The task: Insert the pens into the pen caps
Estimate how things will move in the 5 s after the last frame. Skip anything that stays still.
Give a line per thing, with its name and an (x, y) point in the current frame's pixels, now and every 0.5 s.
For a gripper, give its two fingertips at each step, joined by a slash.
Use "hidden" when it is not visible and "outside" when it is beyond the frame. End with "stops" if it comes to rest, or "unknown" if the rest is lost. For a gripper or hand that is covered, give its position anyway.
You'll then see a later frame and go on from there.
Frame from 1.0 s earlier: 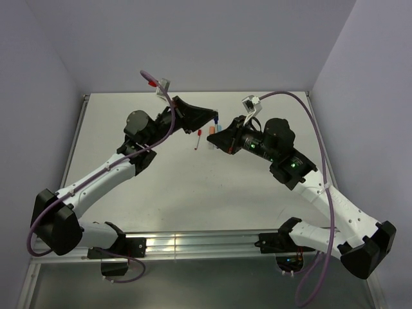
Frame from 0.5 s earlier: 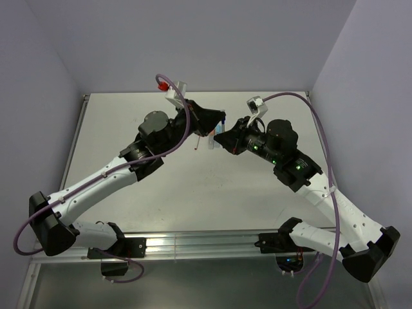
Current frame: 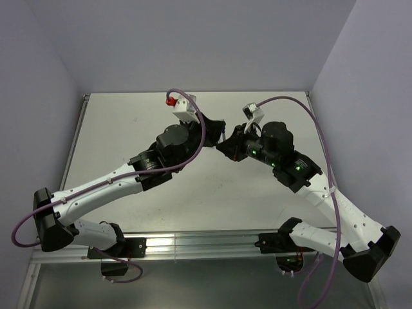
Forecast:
white pen with blue cap: (224, 137) (224, 146) (227, 151) (227, 158) (228, 153) (229, 147) (228, 145) (224, 150) (217, 147) (189, 122) (184, 138)
robot's left gripper: (224, 124)/(225, 124) (223, 132)/(224, 133) (228, 138)/(229, 139) (229, 146)/(229, 147) (230, 141)/(230, 142) (229, 132)/(230, 133) (225, 131)/(226, 131) (224, 134)/(225, 134) (219, 131)/(219, 132) (190, 107)/(191, 107) (185, 129)/(186, 129)
robot's right gripper: (218, 144)/(219, 144) (216, 153)/(217, 152) (217, 157)/(218, 156) (217, 164)/(217, 163) (218, 160)/(218, 159) (221, 151)/(222, 150) (220, 151)/(221, 150) (221, 144)/(225, 138) (231, 142)/(237, 136) (233, 138)/(243, 135) (235, 140)/(245, 136)

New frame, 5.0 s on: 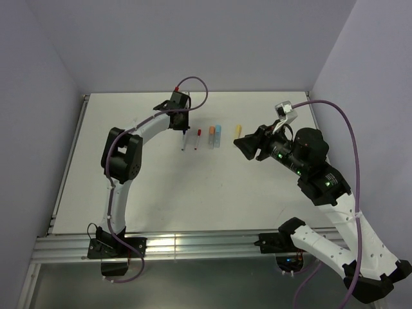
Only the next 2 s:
robot's left gripper: (185, 129)/(186, 129) (183, 130)/(187, 130) (181, 125)/(187, 125) (166, 97)/(175, 96) (155, 122)/(165, 122)
robot's right gripper: (235, 140)/(245, 136) (235, 140)/(245, 136) (236, 139)/(246, 135) (234, 137)/(252, 133) (236, 134)/(256, 131)

